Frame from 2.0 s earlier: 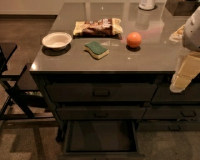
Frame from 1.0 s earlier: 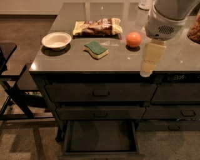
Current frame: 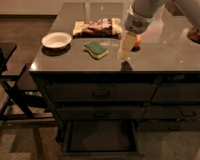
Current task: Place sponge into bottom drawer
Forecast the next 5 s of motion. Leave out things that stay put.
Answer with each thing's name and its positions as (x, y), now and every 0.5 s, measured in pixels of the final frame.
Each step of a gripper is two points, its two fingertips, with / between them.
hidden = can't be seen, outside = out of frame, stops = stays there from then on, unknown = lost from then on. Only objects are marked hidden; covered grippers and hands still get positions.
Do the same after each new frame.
robot gripper: (122, 59)/(125, 26) (115, 58)/(120, 26) (107, 56)/(113, 27) (100, 56)/(107, 27) (98, 54)/(105, 27) (95, 58)/(102, 32) (92, 59)/(100, 37) (92, 59)/(100, 38) (93, 58)/(99, 41) (95, 56)/(98, 46) (96, 55)/(98, 48)

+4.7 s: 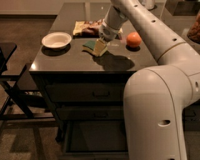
green and yellow sponge: (95, 48) (95, 48) (95, 48) (98, 51) (100, 54) (103, 58) (105, 66) (107, 74) (109, 78) (108, 92) (106, 105)
robot gripper: (96, 55)/(98, 48) (96, 55)/(98, 47) (96, 54)/(98, 47) (99, 58)/(101, 51) (102, 62)/(103, 54) (105, 66)/(106, 58) (107, 75)/(109, 67) (109, 84)/(111, 76) (111, 88)/(112, 80) (109, 101)/(111, 93) (107, 113)/(109, 106)

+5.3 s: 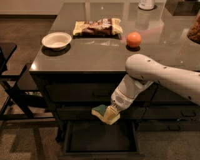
green and yellow sponge: (106, 114) (103, 127) (101, 138) (100, 140) (97, 148) (99, 151) (99, 152) (100, 150) (100, 146) (101, 142) (102, 141)
robot gripper: (105, 122)/(107, 115) (102, 134)/(104, 127) (99, 145)/(101, 139) (97, 147)/(100, 141) (94, 152)/(98, 147) (95, 154)/(99, 150) (96, 155)/(100, 151) (95, 151)/(100, 149) (96, 148)/(101, 146) (97, 144)/(101, 142) (97, 142)/(102, 141)

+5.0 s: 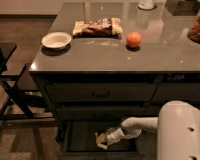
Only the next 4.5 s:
green and yellow sponge: (102, 141) (101, 141) (101, 139) (101, 137) (100, 137) (99, 138) (99, 140) (98, 142) (97, 143) (97, 144)
robot gripper: (97, 142)/(102, 141) (96, 142)/(101, 141) (96, 140)/(101, 139) (96, 138)/(101, 137) (95, 137)/(100, 138) (94, 138)/(99, 139) (93, 140)/(98, 140) (93, 142)/(97, 142) (92, 144)/(97, 144) (91, 144)/(98, 144)

